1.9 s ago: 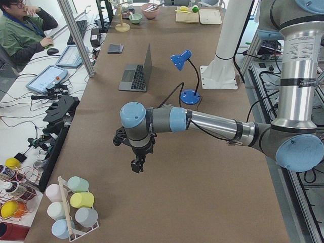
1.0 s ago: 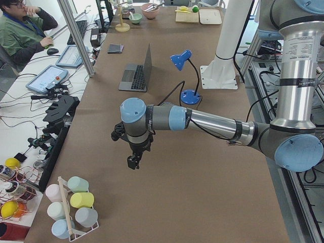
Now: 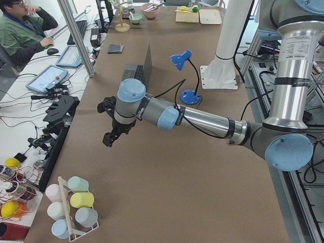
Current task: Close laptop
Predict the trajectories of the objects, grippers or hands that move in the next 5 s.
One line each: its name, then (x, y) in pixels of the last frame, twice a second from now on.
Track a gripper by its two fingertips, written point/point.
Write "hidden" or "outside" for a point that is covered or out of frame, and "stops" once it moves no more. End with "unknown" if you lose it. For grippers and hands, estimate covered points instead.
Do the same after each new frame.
robot's left gripper: (110, 145)/(125, 134) (109, 135)/(124, 124) (119, 114)/(129, 102) (133, 93)/(139, 80) (141, 78)/(145, 66) (147, 72)/(150, 63) (152, 68)/(154, 62) (154, 66)/(154, 66) (153, 66)/(153, 66) (152, 66)/(152, 66) (151, 67)/(151, 67)
robot's right gripper: (164, 1)/outside (162, 2)/outside (159, 7)/(157, 4) (159, 17)/(159, 14) (160, 27)/(162, 22) (164, 34)/(166, 28) (166, 39)/(168, 34) (166, 41)/(166, 40) (164, 43)/(164, 43) (158, 45)/(158, 45) (152, 47)/(152, 47)

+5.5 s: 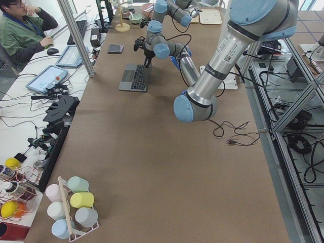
robot's left gripper: (147, 68)/(147, 68) (140, 67)/(140, 67) (134, 69)/(134, 69) (131, 70)/(131, 70) (127, 73)/(127, 73) (121, 78)/(121, 78) (118, 83)/(118, 83) (119, 87)/(119, 87) (120, 87)/(120, 87) (120, 80)/(120, 80) (125, 76)/(126, 75)
robot's right gripper: (150, 49)/(150, 49) (145, 50)/(145, 50) (142, 51)/(142, 51) (135, 52)/(135, 52) (129, 56)/(129, 56) (127, 58)/(127, 58) (127, 61)/(127, 61) (126, 64)/(126, 64) (127, 66)/(127, 66) (125, 63)/(125, 63) (130, 52)/(130, 52)

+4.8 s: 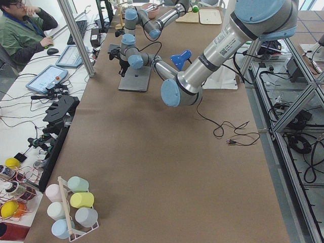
robot's left gripper: (123, 77)/(123, 77) (127, 76)/(130, 71) (123, 90)/(132, 80) (125, 133)/(134, 119) (138, 163)/(144, 146) (142, 169)/(148, 151) stops
robot's right gripper: (128, 56)/(128, 56) (137, 42)/(139, 39) (151, 21)/(151, 16) (164, 6)/(162, 1) (173, 3)/outside stops

